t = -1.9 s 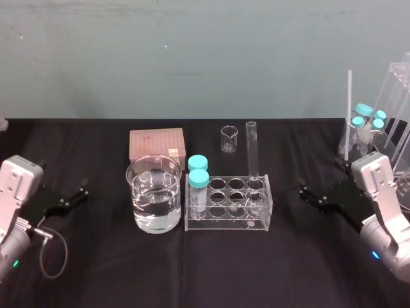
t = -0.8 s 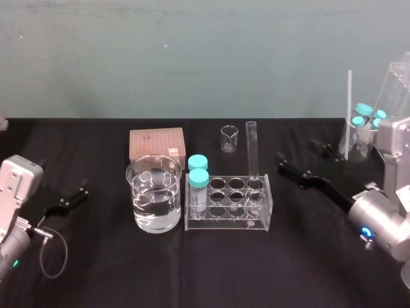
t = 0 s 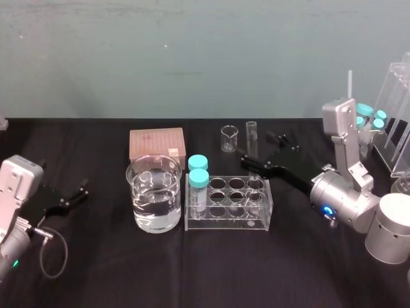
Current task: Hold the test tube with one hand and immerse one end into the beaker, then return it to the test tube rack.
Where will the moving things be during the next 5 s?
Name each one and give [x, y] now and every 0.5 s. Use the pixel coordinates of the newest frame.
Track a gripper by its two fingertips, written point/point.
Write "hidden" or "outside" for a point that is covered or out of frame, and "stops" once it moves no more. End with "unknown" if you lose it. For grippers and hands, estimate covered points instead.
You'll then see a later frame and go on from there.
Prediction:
glass test tube: [253, 165] [253, 165] [253, 165] [255, 164] [255, 163] [257, 161] [260, 152] [266, 123] [272, 98] [276, 86] [273, 89]
robot's right gripper: [235, 149]/[264, 134] [233, 152]/[262, 137] [239, 148]/[257, 138] [246, 145]/[253, 142] [246, 145]/[253, 142] [247, 140]/[254, 137] [253, 131]/[260, 127] [256, 105]/[264, 101] [269, 67]/[277, 63] [269, 64]/[277, 60] [267, 66]/[275, 62]

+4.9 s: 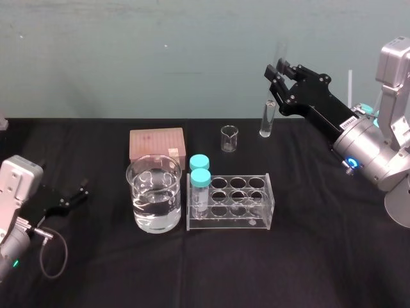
glass test tube: [274, 89] [272, 90] [254, 85] [200, 86] [158, 109] [150, 133] [150, 147] [154, 157] [154, 159] stops
robot's right gripper: [267, 66]/[275, 62] [266, 68]/[274, 64] [257, 69]/[265, 64] [185, 55]/[193, 49] [141, 92]/[147, 85] [138, 113]/[144, 106] [136, 126]/[142, 120] [141, 140]/[147, 134] stops

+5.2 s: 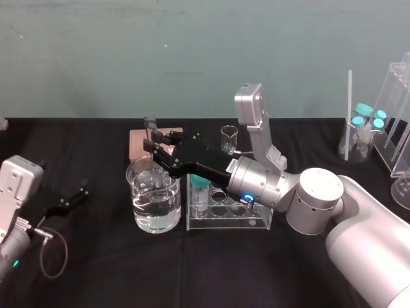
glass test tube: [156, 159] [154, 158] [155, 158] [156, 158] [156, 158] [156, 158] [156, 157] [156, 157] [156, 158] [159, 120] [184, 70]
robot's right gripper: [143, 141]/[149, 135] [142, 141]/[148, 135] [142, 141]/[148, 135] [143, 140]/[149, 134] [144, 140]/[150, 134] [144, 140]/[149, 134] [144, 139]/[150, 133] [143, 139]/[149, 133] [143, 139]/[149, 133] [143, 117]/[149, 111] [173, 51]/[180, 43]

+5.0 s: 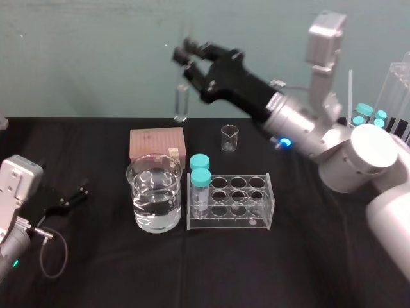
glass test tube: [184, 70] [241, 100] [264, 119] [265, 132] [264, 141] [261, 144] [259, 150] [257, 156] [257, 163] stops
robot's right gripper: [173, 51]/[180, 43] [248, 67]/[256, 62] [262, 112]/[270, 107] [263, 116]/[271, 112] [257, 120]/[265, 116] [253, 123]/[260, 119] [251, 130]/[258, 126] [250, 137]/[257, 133] [248, 145]/[255, 141] stops

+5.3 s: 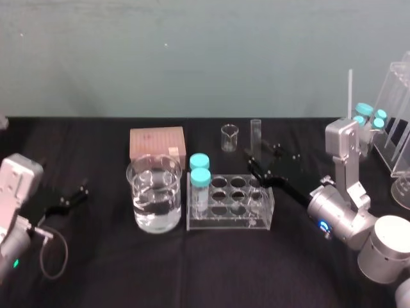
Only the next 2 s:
robot's right gripper: [244, 151]/[258, 143] [237, 153]/[265, 139] [254, 112]/[286, 97] [303, 128]/[339, 119] [294, 165]/[327, 157]

